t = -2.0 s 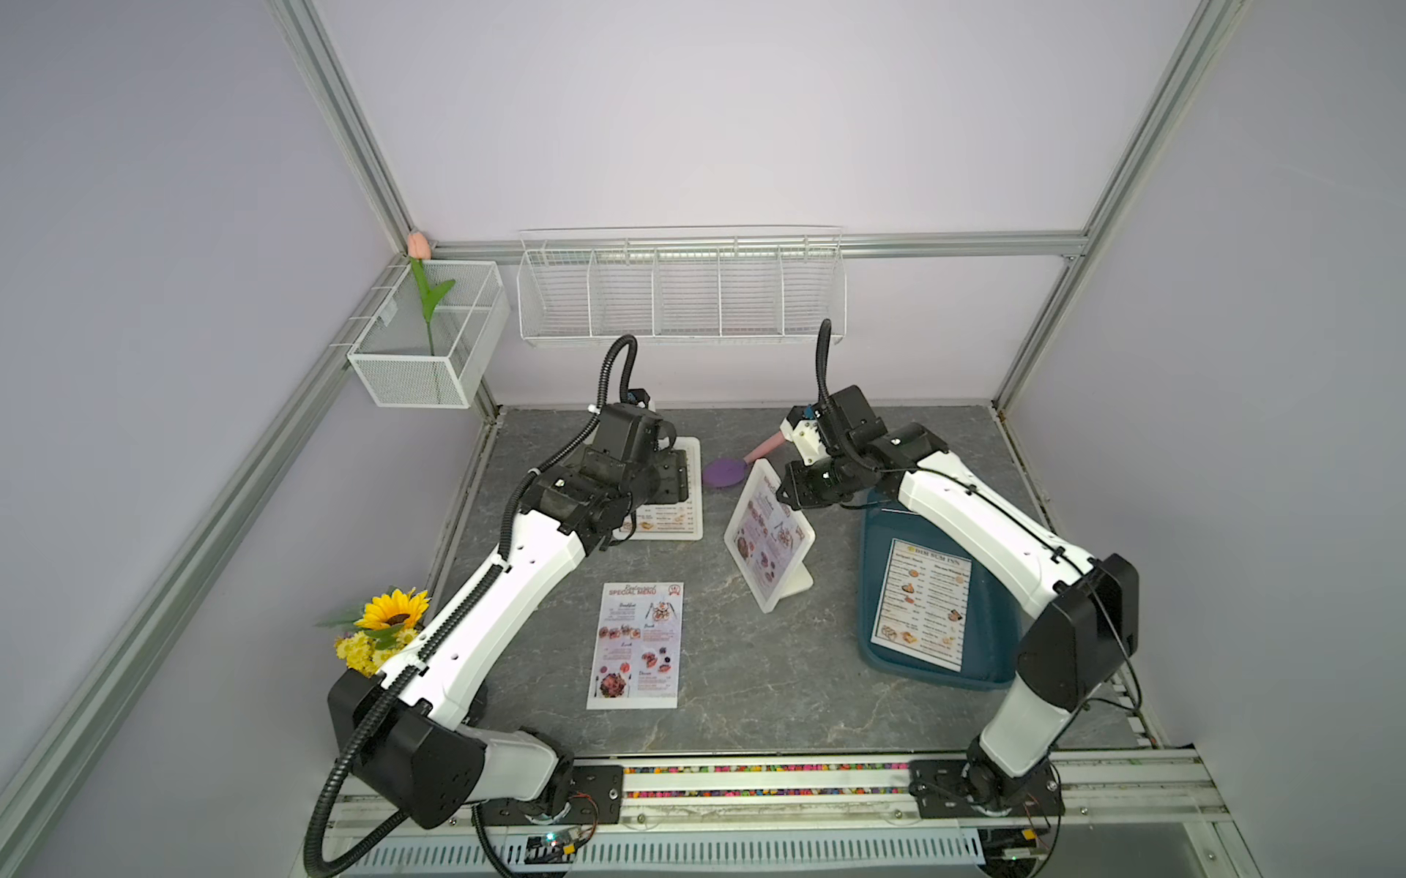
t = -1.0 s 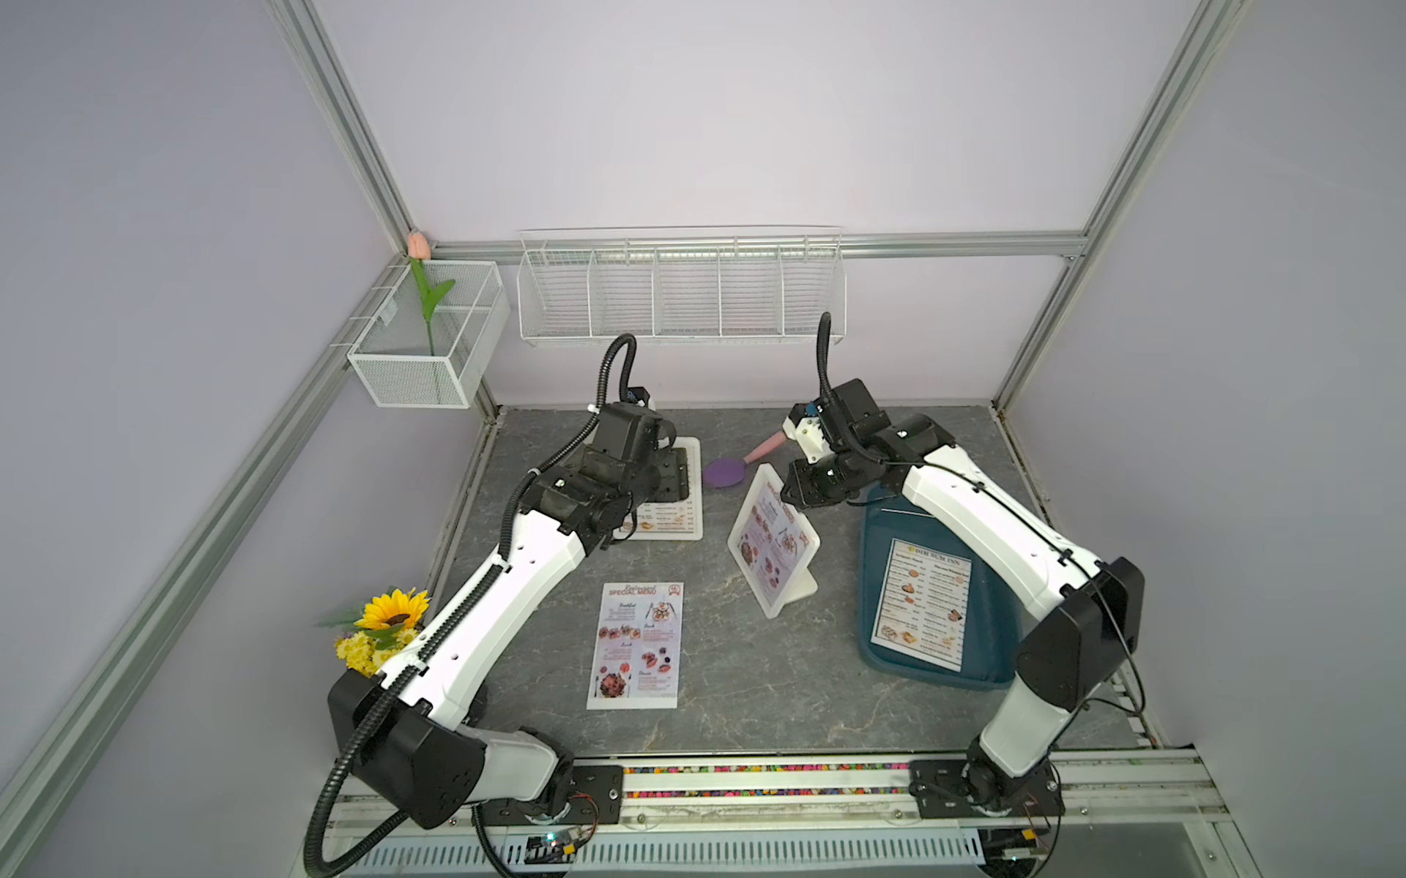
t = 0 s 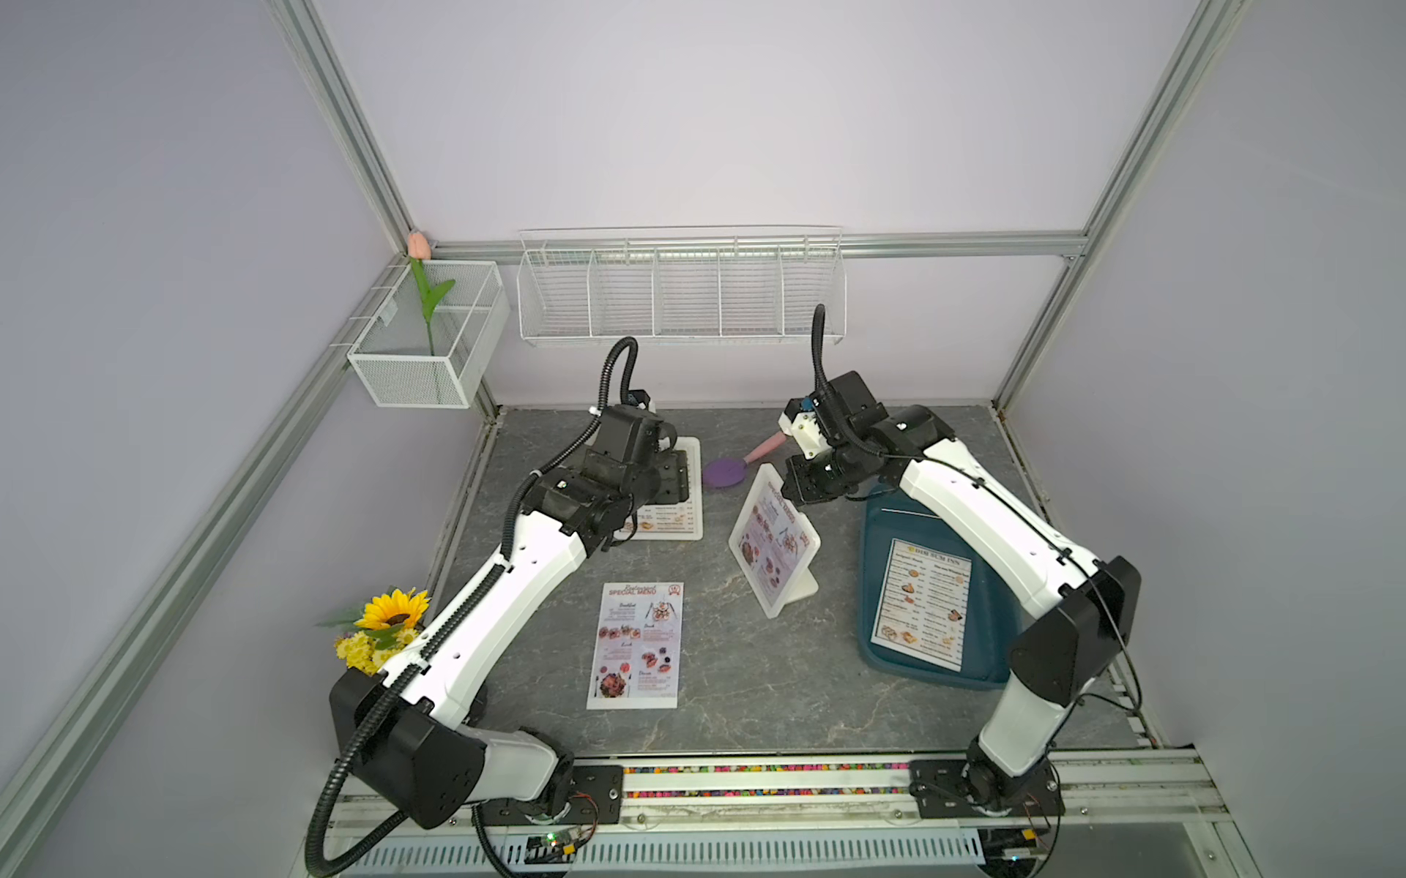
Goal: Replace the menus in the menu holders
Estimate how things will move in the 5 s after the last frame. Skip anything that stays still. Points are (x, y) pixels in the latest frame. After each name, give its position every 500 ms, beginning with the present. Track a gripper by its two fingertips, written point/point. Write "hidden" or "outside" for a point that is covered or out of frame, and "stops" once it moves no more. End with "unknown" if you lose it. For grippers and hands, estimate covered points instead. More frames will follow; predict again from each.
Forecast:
pink special menu sheet: (771, 540) (771, 540) (771, 540) (777, 542) (778, 541) (780, 537) (780, 530) (794, 501) (770, 524) (736, 562) (701, 600)
left gripper: (677, 465)/(677, 496) (677, 465)/(677, 496) (677, 465)/(677, 496) (677, 465)/(677, 496) (677, 465)/(677, 496) (677, 465)/(677, 496) (677, 465)/(677, 496) (677, 465)/(677, 496) (667, 462)/(667, 494) (654, 459)/(656, 491) (642, 455)/(644, 488)
right gripper: (782, 492)/(793, 505) (782, 492)/(793, 505) (782, 497)/(793, 511) (786, 500)/(795, 511) (787, 500)/(795, 510) (789, 494)/(795, 501) (791, 487)/(795, 491) (803, 453)/(808, 458) (777, 474)/(781, 478) (740, 509)/(745, 513) (704, 544)/(708, 548)

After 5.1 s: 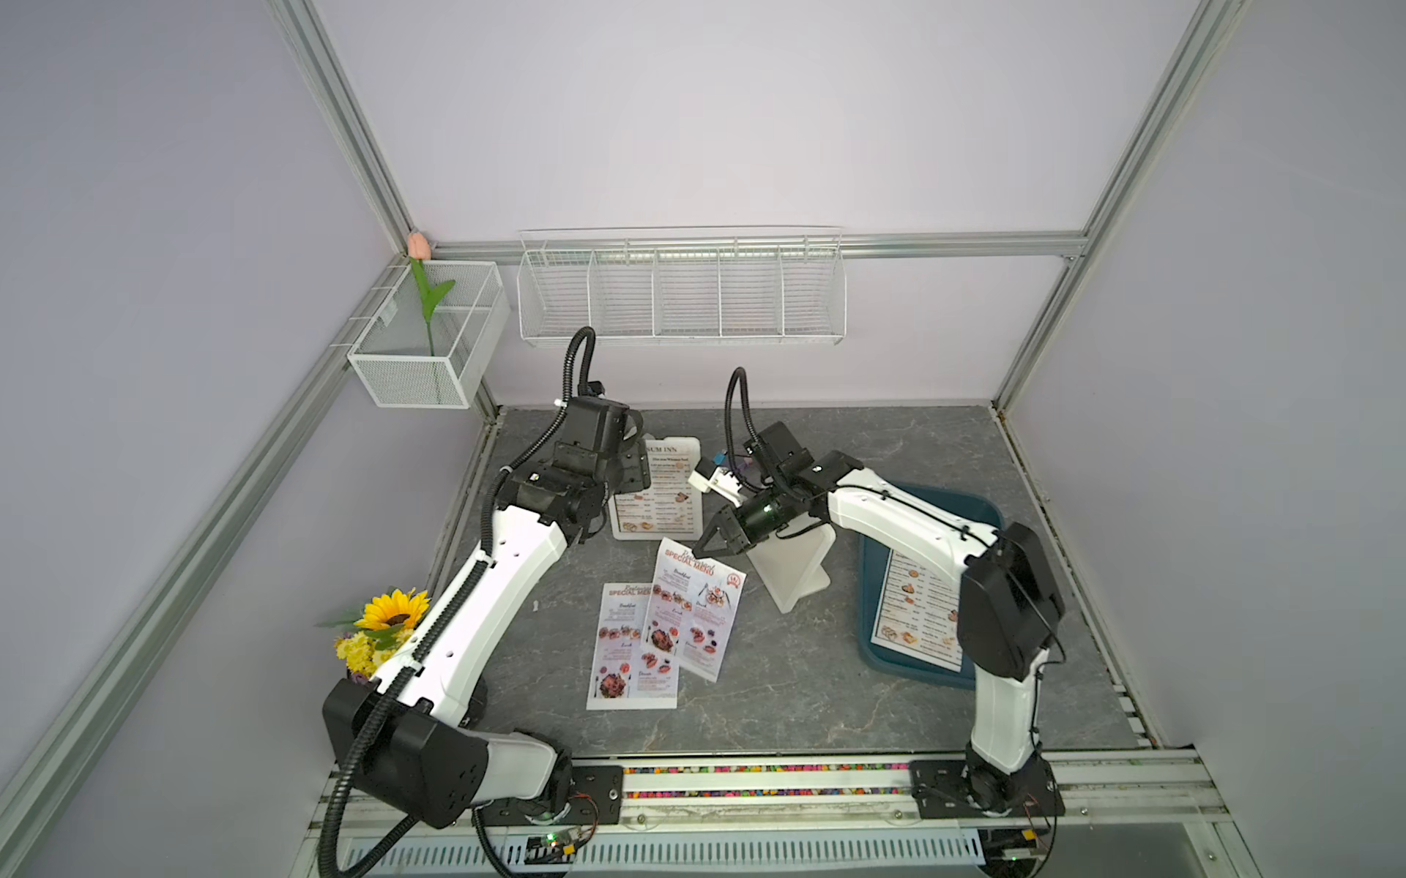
pink special menu sheet: (694, 608) (683, 645) stops
white menu holder: (784, 538) (784, 538) (784, 538) (784, 538) (780, 527) (771, 500) stops
left gripper: (639, 454)/(641, 487) (634, 458)/(636, 491) (640, 468)/(641, 501) (652, 471)/(652, 504) (658, 469)/(658, 502) (661, 468)/(661, 500) stops
right gripper: (696, 551)/(701, 555) (687, 567)/(703, 579) (747, 545)/(765, 564) (809, 539)/(825, 562) (796, 512)/(812, 534) (780, 476)/(797, 500) (808, 483)/(824, 511) (800, 497)/(814, 523) (811, 490)/(822, 516) (804, 492)/(822, 518) (797, 494)/(822, 520)

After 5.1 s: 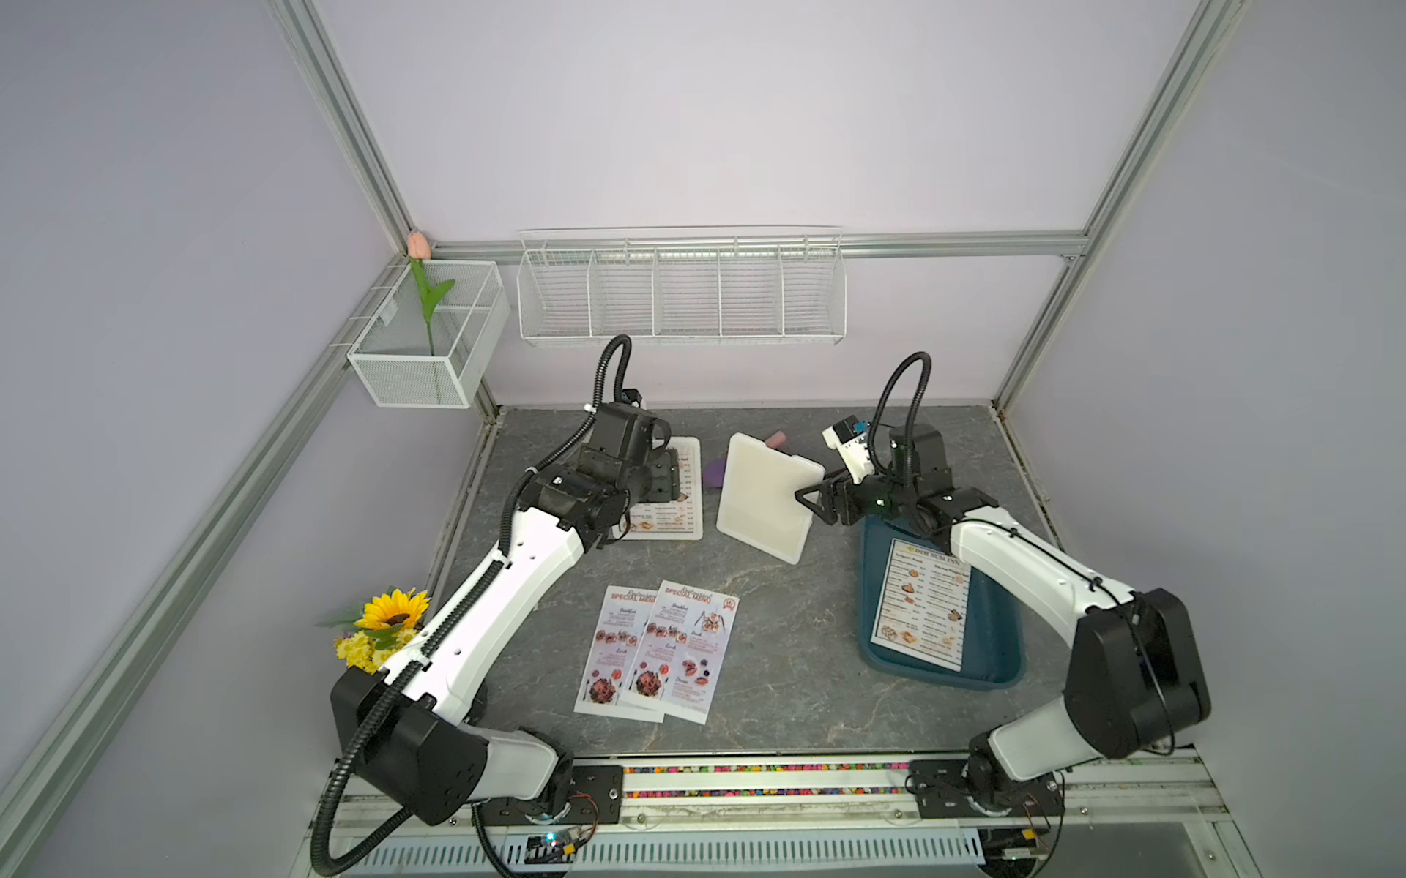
left gripper: (670, 465)/(670, 498) (672, 465)/(672, 498) (677, 465)/(677, 498) (747, 516)/(741, 549) (818, 566)/(805, 599) (876, 587)/(859, 620) (892, 592)/(875, 624) (903, 613)/(885, 644) (908, 608)/(892, 639) (910, 594)/(894, 625) (909, 584)/(894, 615)
right gripper: (795, 494)/(822, 520) (802, 510)/(825, 538) (846, 518)/(850, 544) (885, 540)/(899, 564) (924, 562)/(947, 583) (927, 560)/(953, 579) (918, 553)/(945, 571) (928, 555)/(955, 574) (938, 560)/(964, 579) stops

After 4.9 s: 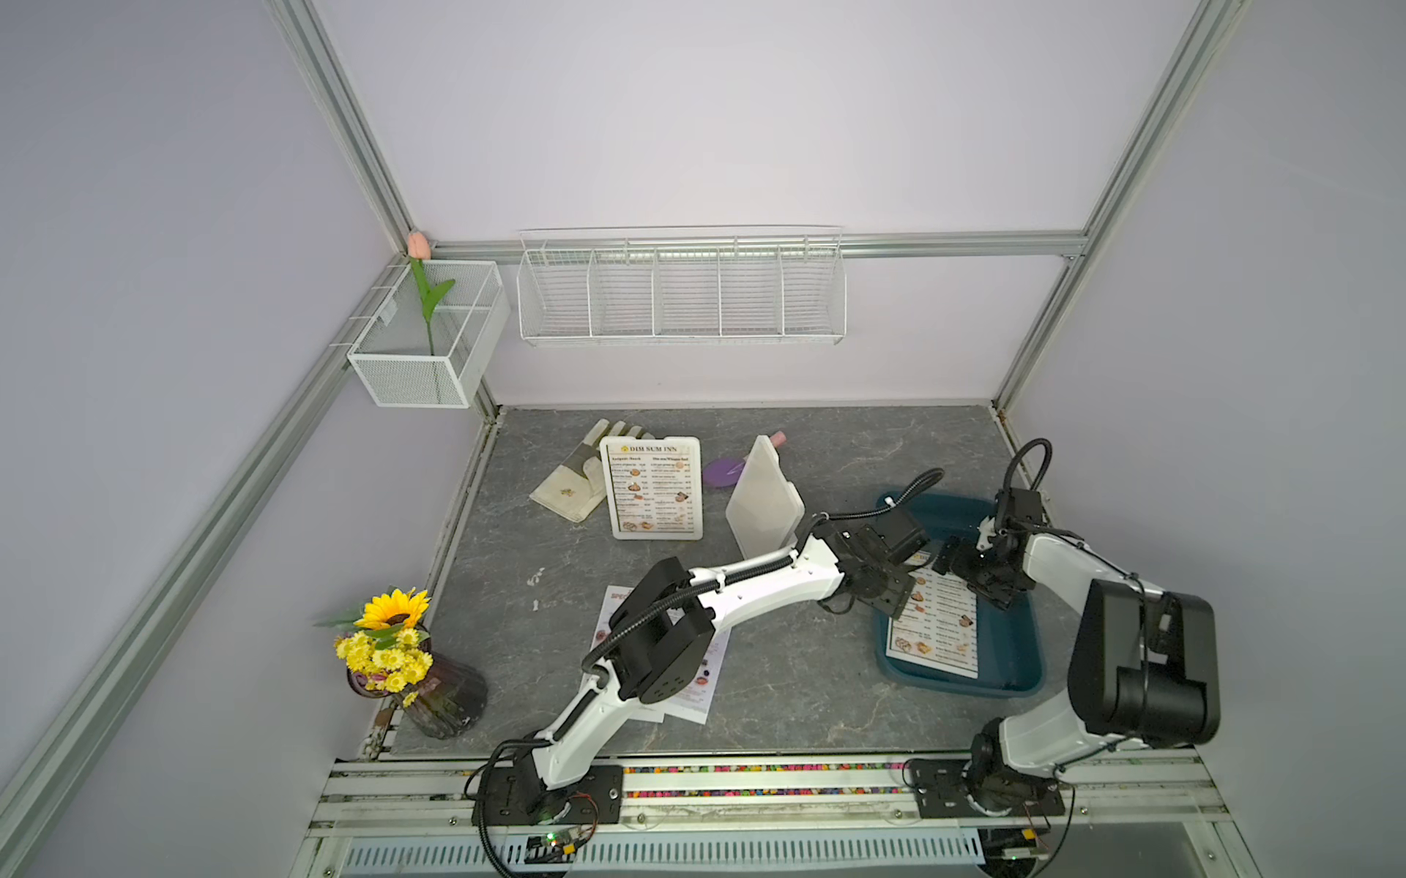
dim sum menu sheet: (934, 612) (912, 612) (916, 615) (921, 617) (924, 618) (923, 615) (914, 612) (912, 612) (906, 616) (898, 617) (892, 617)
right gripper: (936, 564)/(962, 584) (938, 566)/(960, 590) (932, 571)/(956, 592) (926, 576)/(952, 594) (921, 581)/(949, 596) (921, 586)/(947, 599) (916, 586)/(942, 599) (916, 577)/(942, 592) (916, 579)/(941, 592) (906, 581)/(932, 596) (902, 586)/(928, 600)

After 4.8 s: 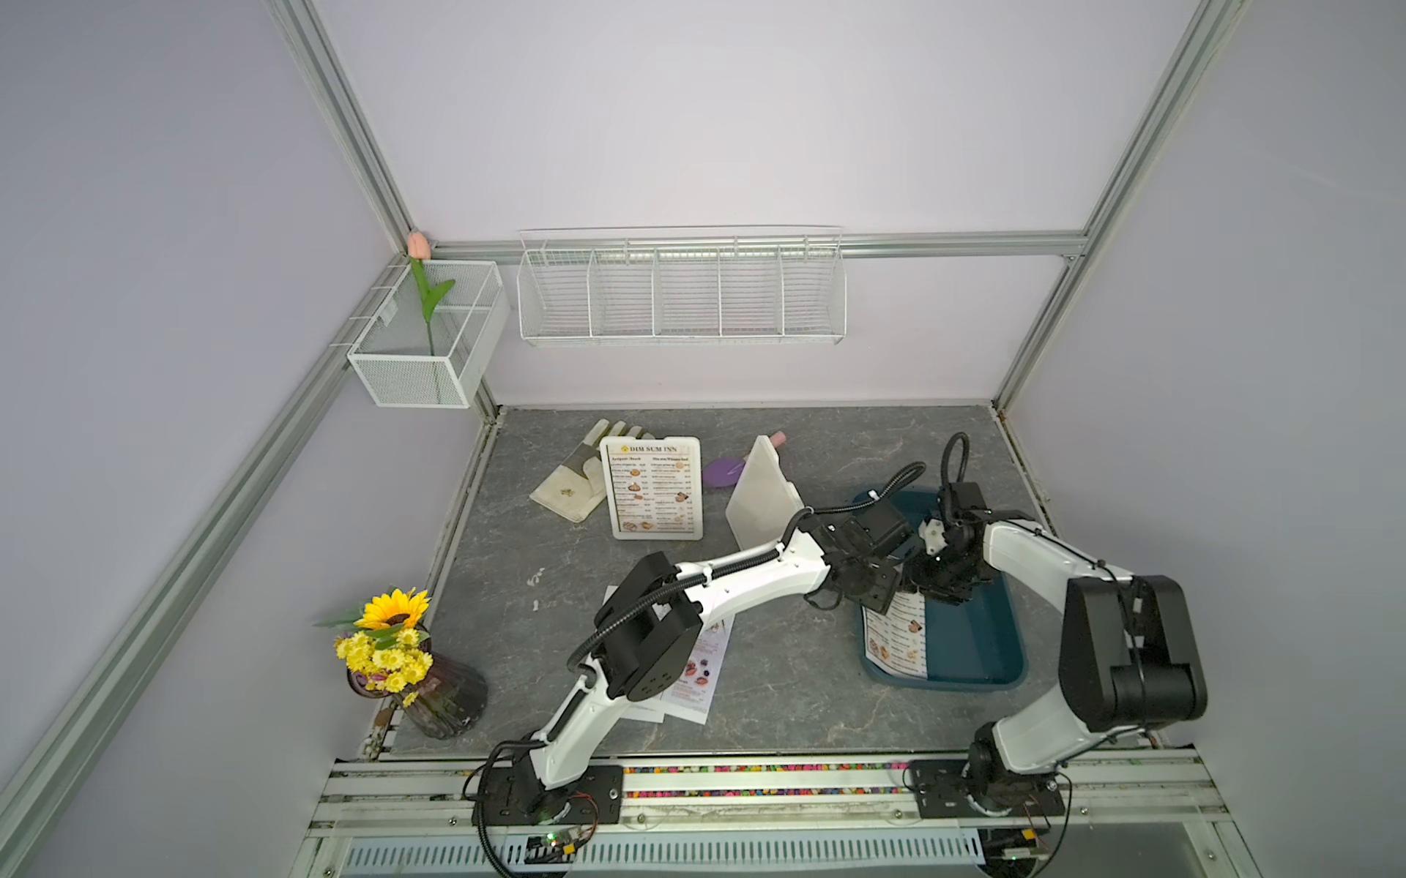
dim sum menu sheet: (894, 617) (890, 617) (891, 616) (891, 615) (892, 615) (890, 615) (883, 617) (874, 616) (863, 513) (861, 454) (865, 430)
left gripper: (896, 579)/(883, 610) (899, 575)/(883, 608) (898, 580)/(881, 612) (897, 585)/(880, 616) (896, 593)/(877, 623) (887, 604)/(878, 618) (880, 603)/(875, 612) (875, 599)/(871, 605) (859, 525)/(854, 530) (855, 489)/(850, 494) (846, 483)/(841, 488)
right gripper: (903, 584)/(929, 599) (901, 588)/(927, 601) (902, 591)/(928, 604) (902, 593)/(929, 606) (903, 595)/(929, 608) (903, 593)/(929, 606) (916, 581)/(942, 597) (928, 566)/(951, 586) (915, 504)/(935, 533) (899, 456)/(895, 476) (889, 428)/(878, 448)

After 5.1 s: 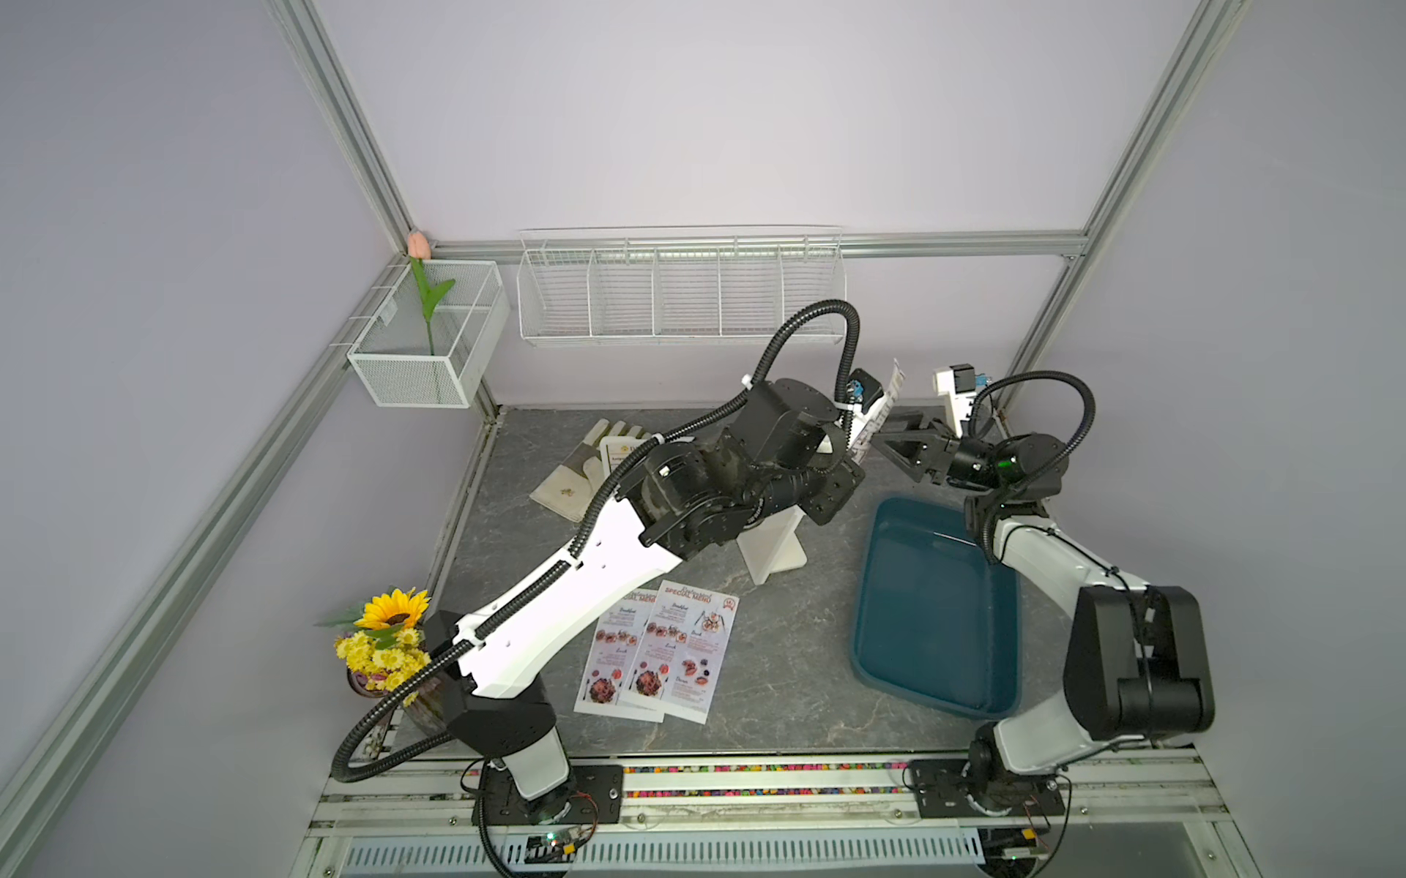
dim sum menu sheet: (866, 426) (876, 433) (886, 439) (892, 437) (894, 441) (899, 441) (905, 438) (905, 437) (900, 435) (895, 432) (846, 450)
left gripper: (844, 483)/(839, 487) (841, 468)/(838, 473) (839, 453)/(836, 459) (841, 443)/(839, 450) (848, 446)/(846, 452) (857, 448)/(855, 454) (863, 443)/(861, 450) (858, 444)/(855, 450) (835, 442)/(832, 457) (776, 450)/(765, 482) (753, 476)/(747, 511)
right gripper: (887, 424)/(877, 443) (898, 436)/(882, 455) (908, 449)/(888, 467) (910, 452)/(894, 474) (912, 452)/(896, 472) (905, 454)/(901, 463) (910, 454)/(907, 462) (912, 449)/(910, 456) (913, 441)/(911, 447) (905, 433)/(903, 440) (852, 446)/(850, 452)

